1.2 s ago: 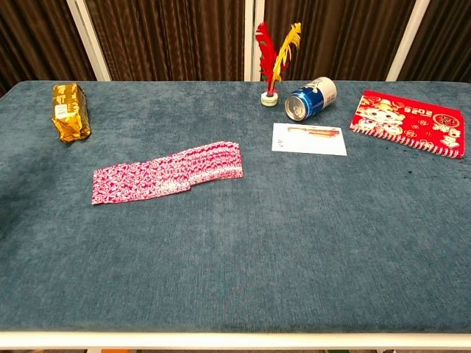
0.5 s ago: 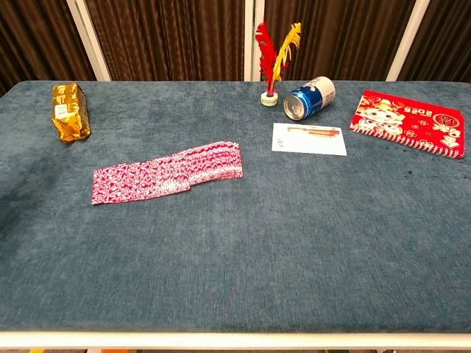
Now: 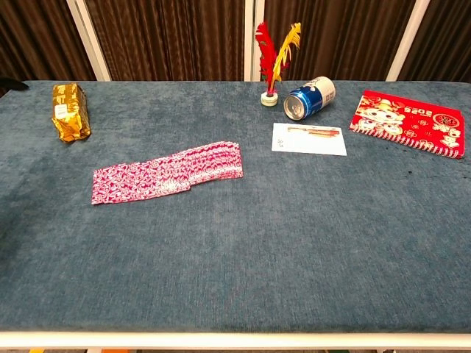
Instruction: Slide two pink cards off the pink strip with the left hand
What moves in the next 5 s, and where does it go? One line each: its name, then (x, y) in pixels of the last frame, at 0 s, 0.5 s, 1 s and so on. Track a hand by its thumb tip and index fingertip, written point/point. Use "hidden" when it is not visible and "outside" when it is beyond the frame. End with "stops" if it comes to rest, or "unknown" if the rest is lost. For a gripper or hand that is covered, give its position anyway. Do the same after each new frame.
pink patterned card: (109, 184) (109, 184) (109, 184) (107, 183) (90, 175) (70, 165) (65, 163) stops
pink patterned card: (121, 182) (121, 182) (121, 182) (121, 182) (121, 182) (121, 182) (121, 182) (121, 182) (119, 184) (93, 195) (74, 202)
left robot hand: (0, 140)/(29, 88) (39, 183)/(85, 140) (68, 212)/(111, 174) (69, 220)/(110, 187) (53, 211)/(93, 180) (38, 195)/(75, 165) (54, 185)/(93, 153) (79, 198)/(119, 167) (83, 210)/(123, 181) (54, 221)/(96, 194) (22, 212)/(66, 183)

